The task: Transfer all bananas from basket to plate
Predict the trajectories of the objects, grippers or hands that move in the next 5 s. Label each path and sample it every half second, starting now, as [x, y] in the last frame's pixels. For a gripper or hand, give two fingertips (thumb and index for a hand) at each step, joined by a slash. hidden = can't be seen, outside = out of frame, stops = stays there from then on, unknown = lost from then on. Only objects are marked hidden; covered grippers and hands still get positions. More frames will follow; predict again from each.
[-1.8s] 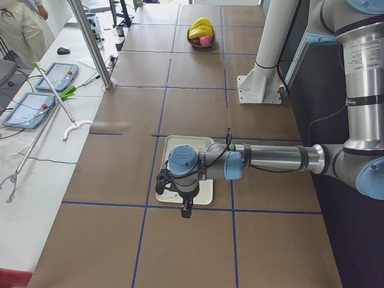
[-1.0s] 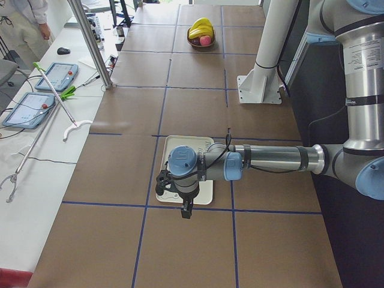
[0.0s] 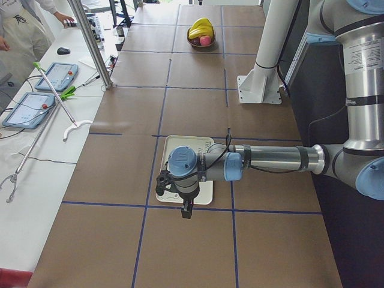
hand on the left: [8, 45]/[9, 50] [27, 26]/[31, 32] outside outside outside outside outside outside outside outside outside
hand on the right: [65, 23]/[72, 22] [58, 12]/[66, 13] outside outside outside outside outside outside outside outside outside
robot's left gripper: [190, 213]/[194, 192] [190, 214]/[194, 192] [190, 214]/[194, 193] [190, 214]/[194, 193] [190, 215]/[194, 193] [190, 215]/[194, 193] [190, 215]/[194, 194] [191, 216]/[194, 194] [190, 216]/[194, 194] [188, 212]/[193, 191] [172, 198]/[179, 178]
robot's right gripper: [201, 6]/[200, 2] [203, 15]/[203, 11] [204, 20]/[204, 15] [203, 23]/[202, 18] [202, 25]/[201, 21] [201, 26]/[201, 22] [201, 27]/[201, 23] [201, 26]/[201, 24] [200, 26]/[200, 24] [199, 23]/[198, 21] [197, 22]/[196, 21]

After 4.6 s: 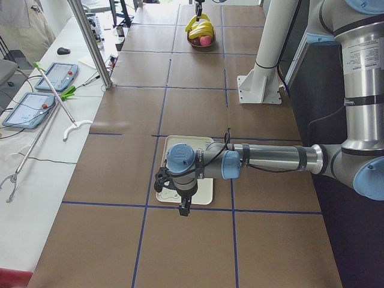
yellow banana: [197, 19] [193, 23] [189, 26] [187, 31] [188, 41] [188, 51] [189, 60] [191, 65] [192, 65] stops
robot's left gripper: [187, 211]/[192, 190] [165, 193]/[174, 173] [163, 168]/[169, 149] [167, 142]/[172, 125] [181, 109]/[182, 93] [188, 83]/[184, 68] [193, 71]/[186, 58] [194, 71]/[187, 58] [194, 71]/[187, 60] [193, 71]/[187, 62] [193, 70]/[188, 63]
robot's right gripper: [198, 22]/[197, 21] [196, 22]/[195, 21] [191, 25]/[191, 24] [189, 33]/[188, 33] [188, 45]/[188, 44] [190, 53]/[190, 53] [192, 62]/[191, 62] [194, 64]/[193, 65] [195, 65]/[195, 65] stops

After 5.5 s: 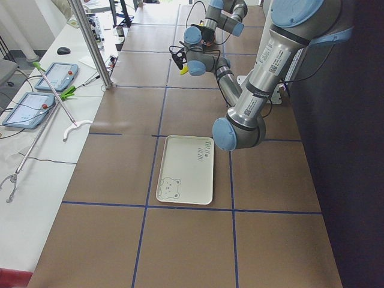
yellow banana: [194, 66] [194, 68] [193, 81] [191, 99] [191, 131] [184, 157] [180, 174] [178, 180] [178, 185] stops
robot's left gripper: [192, 69]/[189, 65] [192, 71]/[189, 66] [187, 79]/[184, 74] [186, 103]/[184, 98] [186, 137]/[184, 132] [178, 168]/[177, 163] [174, 183]/[173, 178] [171, 192]/[170, 183] [170, 187]/[170, 170] [169, 181]/[170, 163] [169, 180]/[170, 163]
robot's right gripper: [198, 64]/[198, 64] [199, 60]/[198, 61] [194, 52]/[194, 53] [188, 44]/[188, 43] [187, 38]/[186, 35] [192, 26]/[189, 21] [193, 23]/[189, 19] [193, 23]/[189, 19] [196, 23]/[192, 18] [203, 23]/[198, 18] [207, 24]/[202, 20]

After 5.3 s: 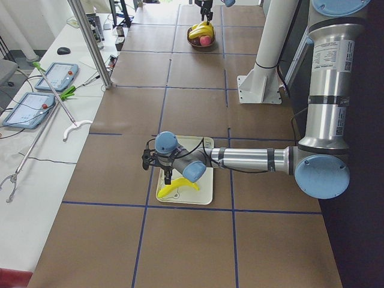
yellow banana: [202, 26] [202, 26] [202, 26] [200, 23] [197, 19] [193, 19] [188, 25] [183, 32] [183, 42] [185, 53] [188, 64]
robot's left gripper: [169, 181]/[170, 163] [169, 181]/[170, 164] [170, 182]/[170, 164] [170, 182]/[170, 164] [170, 181]/[171, 164] [169, 179]/[170, 162] [167, 167]/[170, 150] [167, 141]/[170, 124] [176, 111]/[175, 96] [181, 93]/[176, 78] [183, 81]/[175, 68]
robot's right gripper: [208, 26]/[204, 22] [209, 28]/[205, 24] [209, 28]/[206, 26] [209, 29]/[206, 27] [206, 24]/[203, 22] [200, 17]/[198, 15] [193, 18]/[191, 17] [188, 30]/[187, 30] [189, 48]/[188, 48] [193, 59]/[192, 60] [195, 66]/[195, 66]

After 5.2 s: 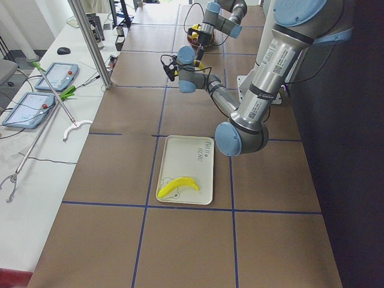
yellow banana: [188, 68] [191, 69] [192, 70] [192, 70] [192, 71] [191, 77] [189, 92] [186, 118] [182, 144] [180, 159] [179, 167]
hand on the left: outside outside outside outside outside outside [48, 8]/[49, 13] [43, 7]/[44, 12] [37, 5]/[39, 10] outside outside
robot's left gripper: [185, 79]/[177, 67] [189, 78]/[181, 65] [188, 77]/[181, 65] [186, 74]/[183, 69] [186, 75]/[183, 70] [185, 79]/[182, 75] [181, 96]/[177, 91] [180, 127]/[177, 122] [180, 149]/[176, 145] [176, 170]/[172, 165] [172, 180]/[167, 173]
robot's right gripper: [196, 67]/[196, 67] [197, 69]/[197, 69] [198, 70]/[197, 69] [198, 69]/[197, 69] [198, 69]/[198, 69] [201, 67]/[200, 67] [204, 63]/[204, 59] [205, 56]/[204, 50] [204, 53]/[203, 47] stops

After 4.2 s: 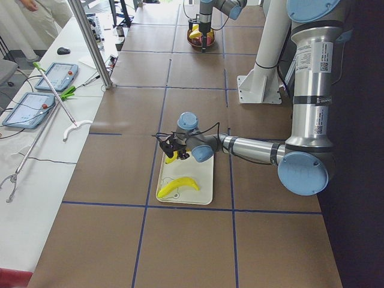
yellow banana: [181, 154] [180, 162] [178, 170] [177, 174] stops
robot's left gripper: [178, 158]/[175, 153] [174, 175]/[170, 170] [171, 181]/[165, 171] [169, 164]/[161, 148] [174, 145]/[168, 129] [177, 143]/[171, 127] stops
robot's right gripper: [204, 53]/[203, 46] [204, 53]/[203, 46] [204, 52]/[203, 46] [204, 47]/[203, 41] [205, 37]/[202, 30] [207, 32]/[203, 25] [208, 32]/[204, 25] [207, 35]/[203, 29] stops

